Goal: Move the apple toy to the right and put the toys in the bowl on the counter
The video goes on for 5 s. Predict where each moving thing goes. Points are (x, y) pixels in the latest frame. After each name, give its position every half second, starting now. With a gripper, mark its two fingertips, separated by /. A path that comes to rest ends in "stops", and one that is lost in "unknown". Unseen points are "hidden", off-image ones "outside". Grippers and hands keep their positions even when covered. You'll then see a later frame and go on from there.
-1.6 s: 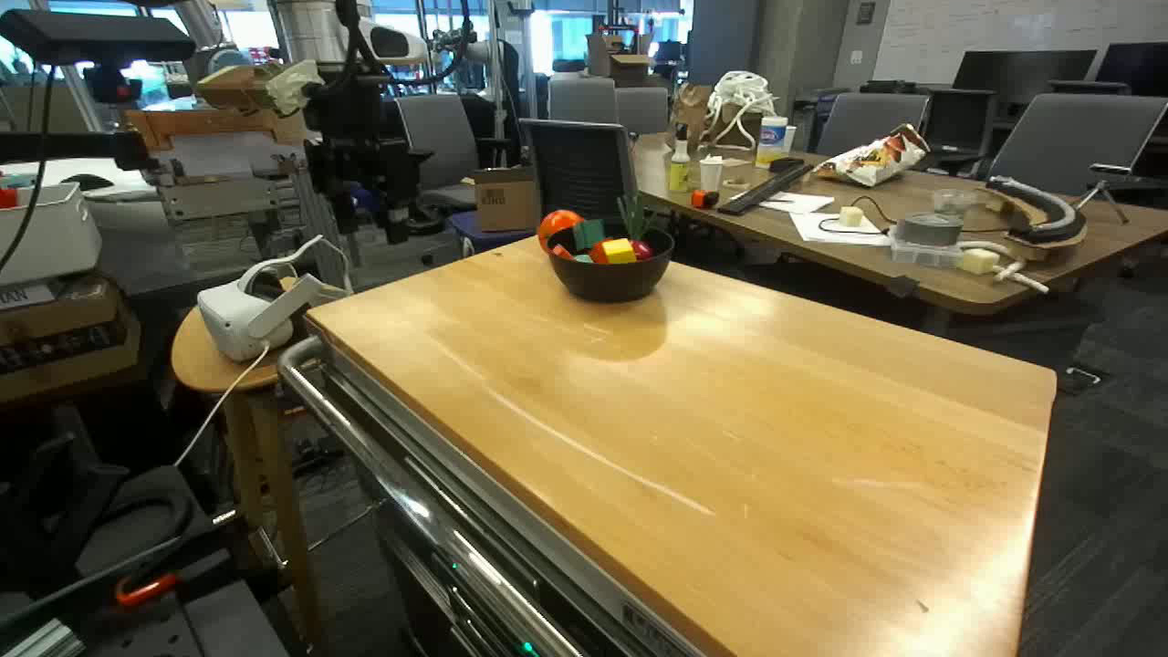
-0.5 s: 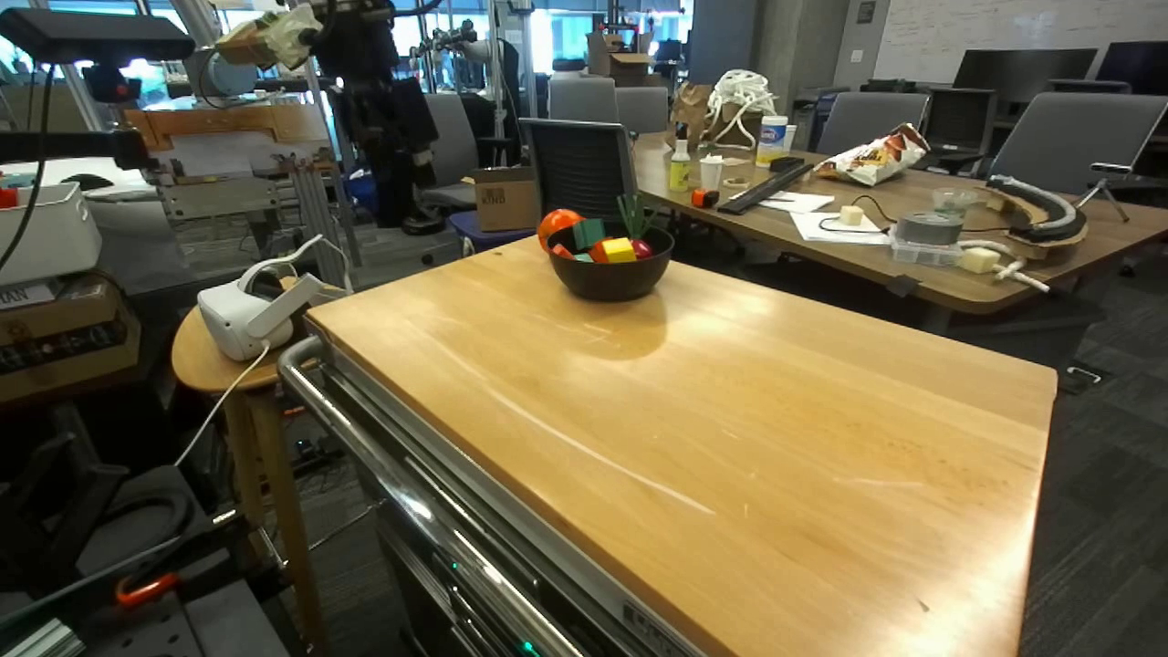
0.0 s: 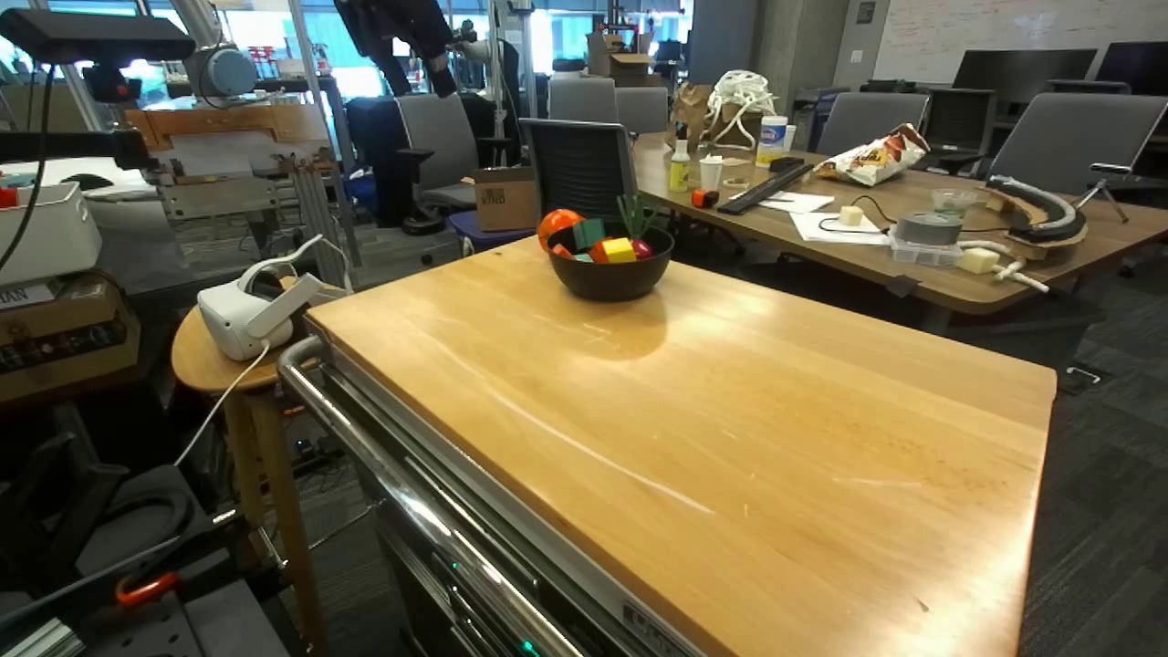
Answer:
gripper: (448, 93)/(406, 94) (433, 94)/(393, 95) (481, 97)/(441, 101) (509, 120)/(470, 126) (528, 132)/(490, 138) (561, 158)/(521, 162) (579, 190)/(541, 190) (585, 211)/(549, 211) (585, 227)/(550, 225) (577, 226)/(543, 222) (578, 213)/(543, 214)

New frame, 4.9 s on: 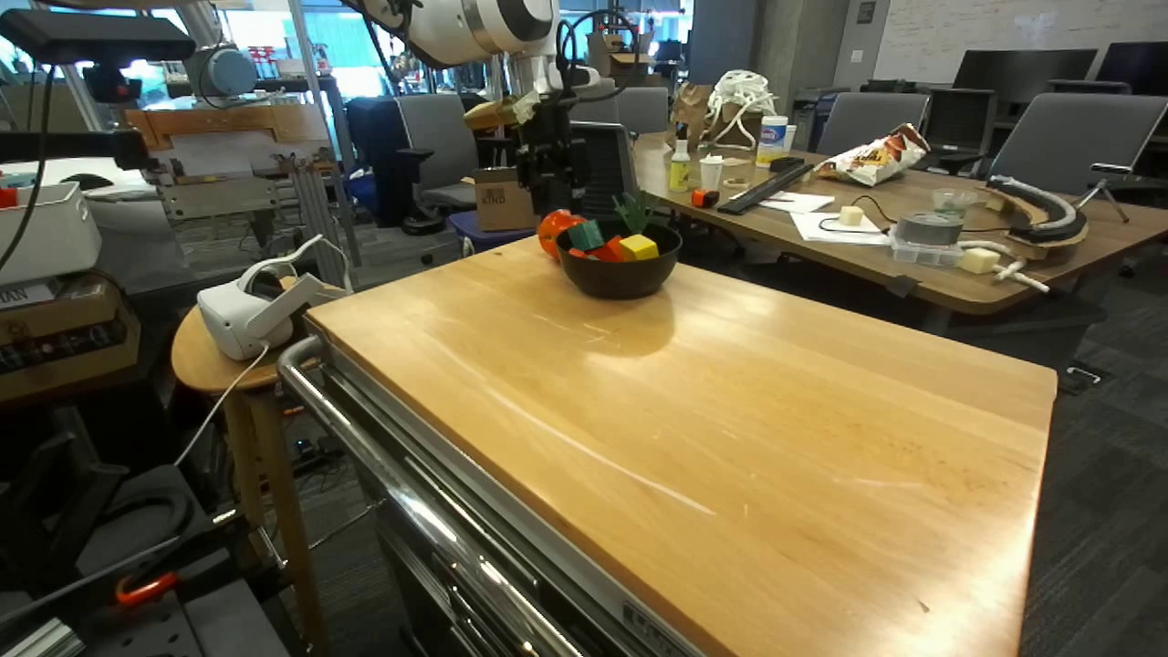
red-orange apple toy: (562, 235) (563, 236) (563, 237) (559, 218) (576, 130) (673, 93) (750, 152) (793, 238) (823, 325) (831, 328) (814, 347)
gripper: (577, 215)/(543, 216) (586, 220)/(552, 224) (583, 224)/(557, 228) (574, 221)/(548, 222) (589, 116)/(563, 114) (694, 66)/(672, 67) (762, 139)/(750, 133) (804, 241)/(796, 217) (838, 332)/(808, 291) (855, 336)/(812, 294) (839, 356)/(796, 314)

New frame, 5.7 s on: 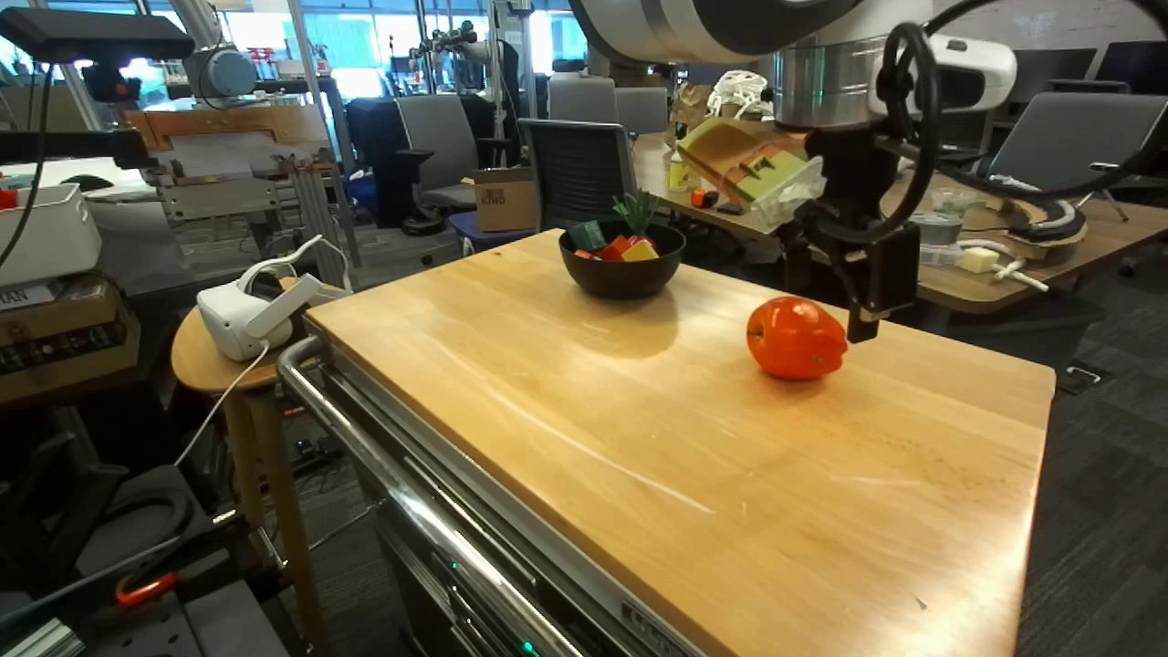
gripper: (859, 342)/(798, 293) (875, 263)/(788, 233) (855, 247)/(766, 220) (823, 242)/(730, 220) (755, 111)/(660, 107) (761, 120)/(665, 119) (713, 72)/(627, 88) (675, 104)/(600, 114) (681, 156)/(612, 156) (682, 178)/(614, 176) (672, 208)/(608, 203)

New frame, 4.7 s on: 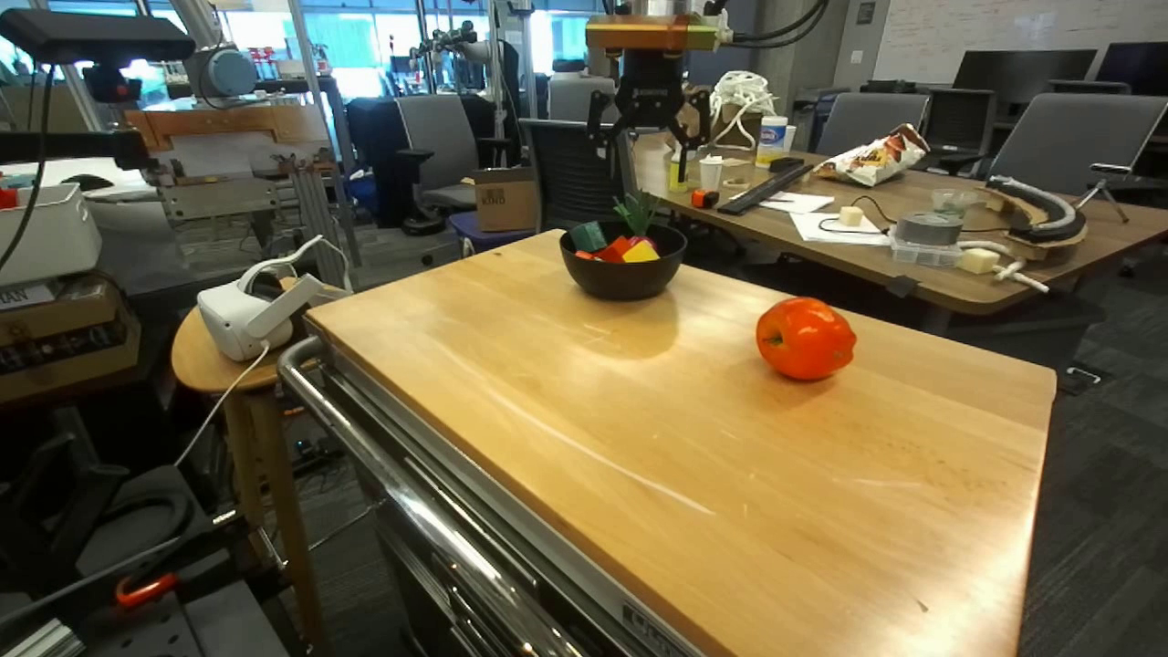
radish toy with green leaves: (639, 228) (638, 228) (636, 227) (632, 211) (616, 181) (578, 191) (577, 217) stops
gripper: (681, 183)/(614, 181) (657, 229)/(610, 224) (635, 232)/(626, 231) (634, 221)/(633, 221) (620, 163)/(619, 163) (583, 185)/(582, 185) (577, 222)/(576, 222) (588, 207)/(576, 207) (679, 189)/(628, 189) (709, 207)/(645, 203) (708, 207)/(645, 203)

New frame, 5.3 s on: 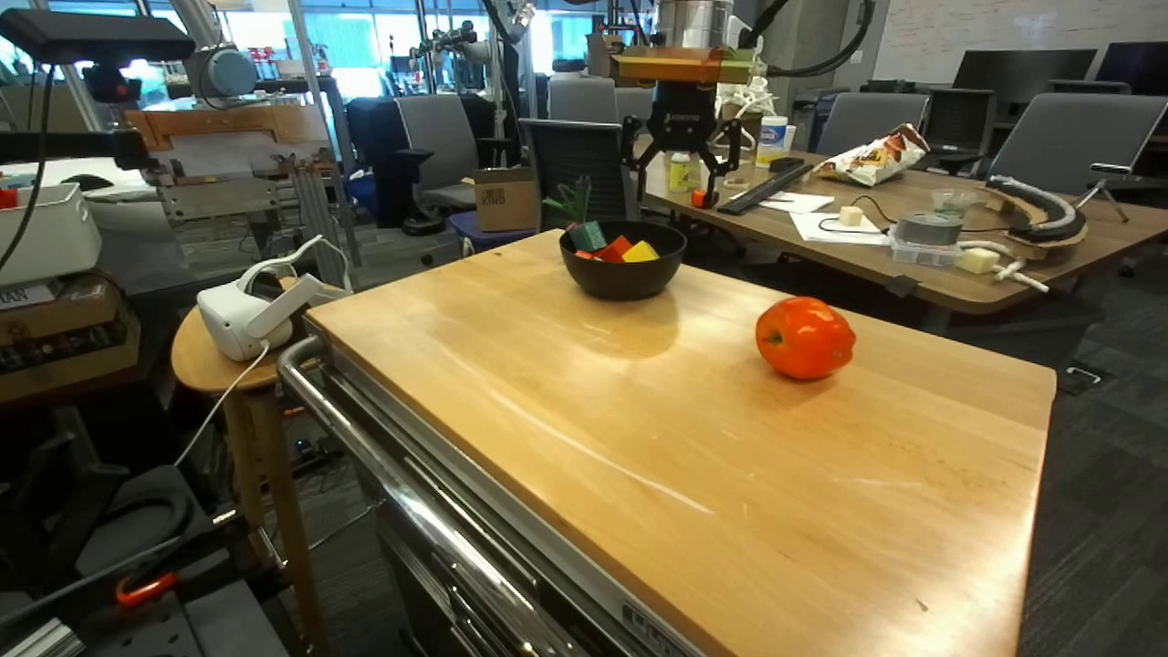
dark green block: (588, 237) (588, 237) (588, 237) (581, 243) (575, 248) (570, 252) (571, 254) (578, 258) (583, 260) stops
gripper: (708, 207)/(645, 203) (706, 205)/(642, 203) (696, 212)/(634, 210) (676, 223)/(617, 219) (648, 237)/(593, 231) (635, 257)/(582, 250) (630, 261)/(597, 257) (617, 255)/(615, 255) (617, 241)/(616, 241) (626, 247)/(595, 247) (630, 257)/(581, 257)

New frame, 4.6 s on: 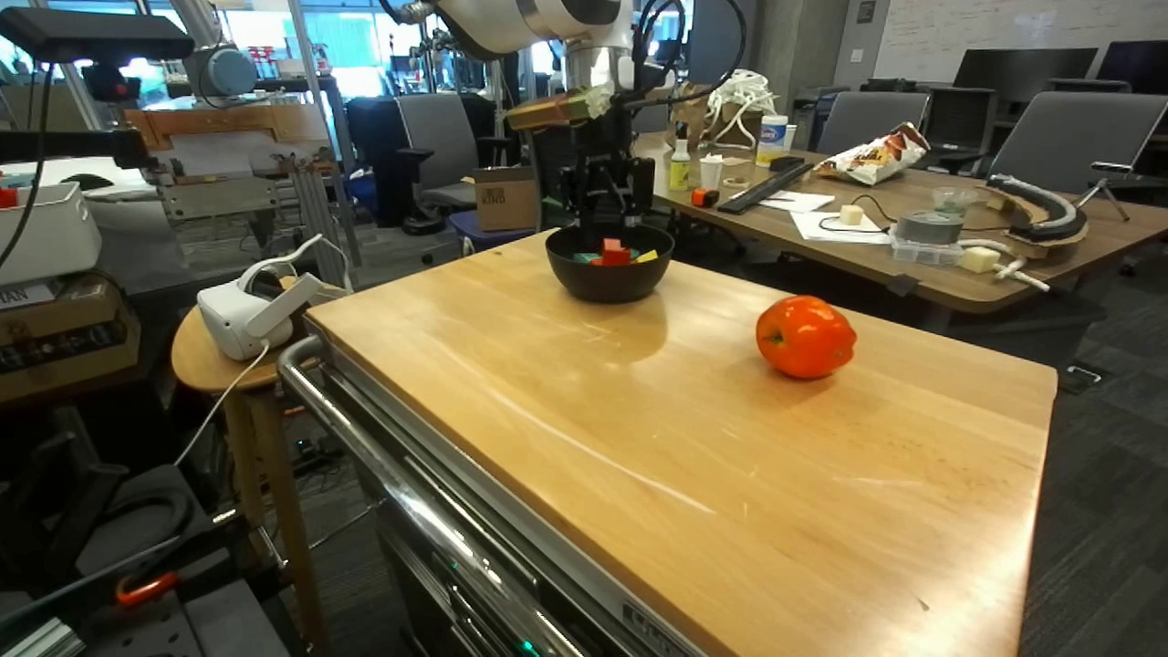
red cube block: (613, 252) (610, 254) (606, 254) (604, 243) (579, 245) (552, 248) (526, 250) (504, 257) (487, 263) stops
gripper: (627, 249)/(591, 248) (630, 259)/(580, 259) (622, 269)/(585, 268) (616, 264)/(596, 263) (584, 211)/(562, 216) (538, 225)/(514, 231) (540, 266)/(517, 271) (513, 275)/(491, 278) (511, 266)/(477, 273) (556, 181)/(493, 195) (562, 175)/(496, 189)

